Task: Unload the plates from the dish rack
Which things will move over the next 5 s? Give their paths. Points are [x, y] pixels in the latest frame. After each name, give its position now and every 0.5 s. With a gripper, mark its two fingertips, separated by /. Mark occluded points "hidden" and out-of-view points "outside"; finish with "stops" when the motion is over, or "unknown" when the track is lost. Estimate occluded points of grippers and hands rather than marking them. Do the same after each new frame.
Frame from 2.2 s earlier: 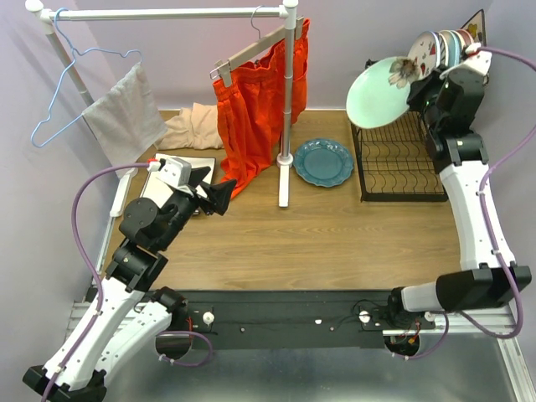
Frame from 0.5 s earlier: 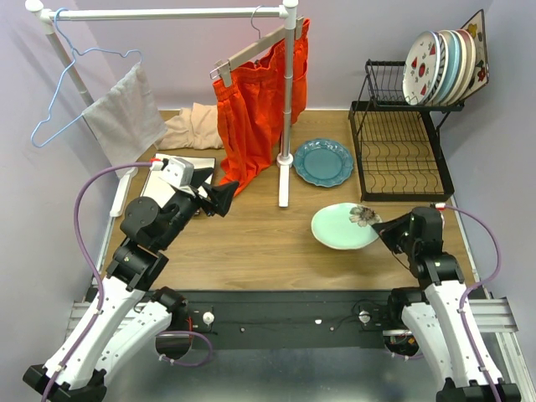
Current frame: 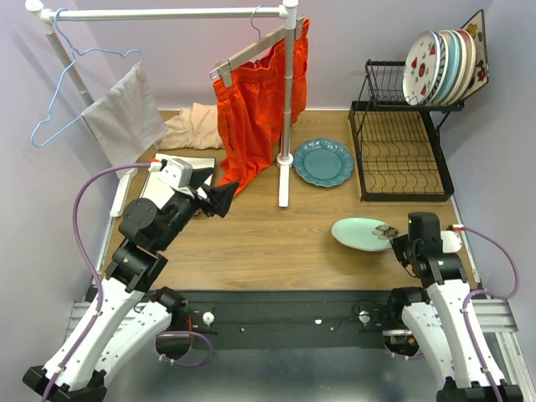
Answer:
mint green plate with flower: [367, 234] [409, 233] [429, 234] [430, 239] stops
robot's right gripper: [395, 242]/[395, 243] [433, 250]/[433, 250] [452, 253]/[452, 254] [455, 254]/[456, 255] [454, 253]/[454, 254] [452, 255]/[452, 257] [453, 252]/[453, 256] [449, 248]/[450, 253] [446, 204]/[449, 209] [418, 121]/[435, 132] [423, 71]/[441, 77]

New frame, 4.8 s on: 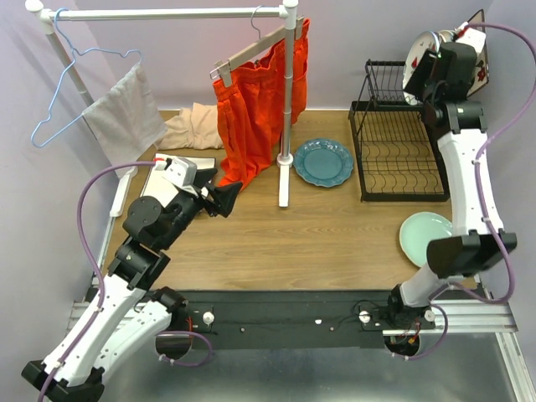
white watermelon-pattern plate: [421, 69] [421, 69] [421, 69] [421, 69] [421, 68] [419, 67] [418, 66] [417, 66] [417, 65] [424, 53] [439, 32]
robot's right gripper: [417, 80]/[437, 88] [430, 69]/[446, 73] [429, 65]/[443, 67] [430, 63]/[443, 65] [425, 70]/[437, 71] [423, 70]/[433, 70] [426, 68]/[430, 68] [427, 67]/[430, 67] [427, 65]/[430, 65] [435, 54]/[438, 54] [450, 38]/[454, 38]

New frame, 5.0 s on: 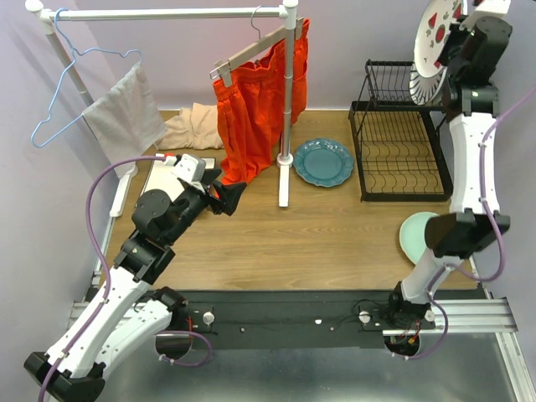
white watermelon-pattern plate: [439, 32] [406, 74] [362, 148] [345, 194] [334, 230] [337, 235] [342, 232] [345, 233] [349, 233] [356, 232] [357, 236]
robot's right gripper: [450, 38]/[454, 38] [423, 76]/[426, 77] [374, 161]/[376, 163] [353, 214]/[354, 215] [346, 239]/[348, 241] [352, 243]/[353, 245] [360, 236]/[362, 241] [362, 239]/[366, 248] [366, 238]/[371, 249] [376, 238]/[382, 251] [379, 245]/[387, 261]

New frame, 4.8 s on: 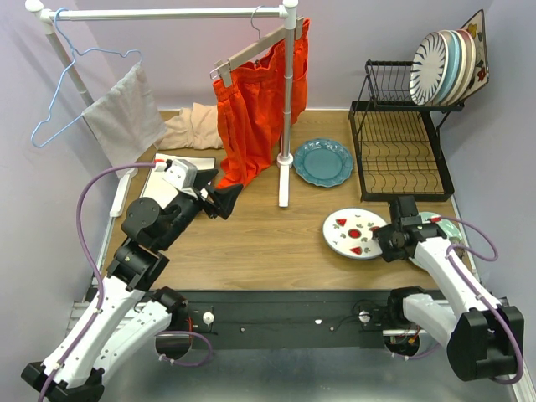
robot's right gripper: [377, 239]/[383, 253] [381, 250]/[389, 265] [391, 243]/[398, 255] [379, 248]/[380, 250] [386, 246]/[388, 250] [389, 190]/[395, 197] [402, 82]/[431, 98] [436, 61]/[459, 66] [443, 61]/[455, 63] [437, 68]/[447, 69] [434, 73]/[443, 74]

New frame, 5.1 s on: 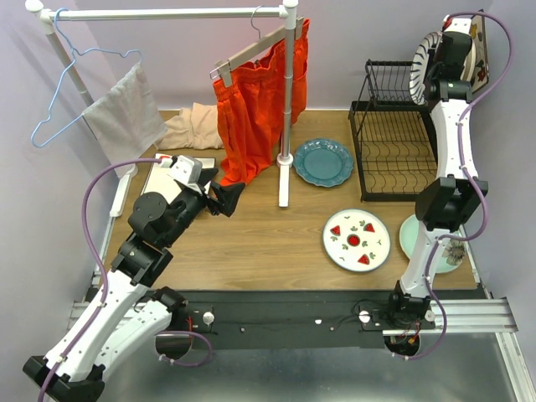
white plate with blue stripes: [428, 69] [425, 68] [423, 67] [426, 63] [443, 41] [416, 60] [370, 129] [344, 196] [351, 224] [356, 233] [357, 236]
robot's right gripper: [434, 73]/[443, 74] [430, 71]/[437, 71] [432, 70]/[435, 69] [435, 65]/[438, 65] [452, 46]/[455, 46] [434, 55]/[437, 56] [381, 143]/[382, 144] [358, 207]/[359, 208] [367, 232]/[368, 234] [372, 239]/[373, 241] [370, 240]/[373, 246]

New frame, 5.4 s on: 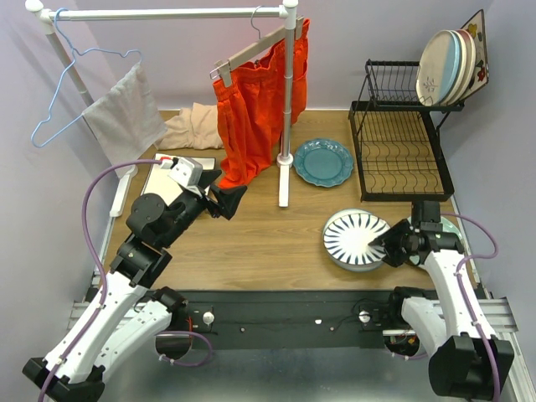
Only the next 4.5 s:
robot's right gripper: [371, 244]/[379, 256] [378, 248]/[386, 260] [384, 248]/[392, 259] [390, 228]/[397, 238] [393, 138]/[400, 147] [422, 71]/[434, 77] [440, 66]/[453, 68] [446, 63]/[460, 65] [441, 72]/[454, 72] [435, 73]/[447, 73]

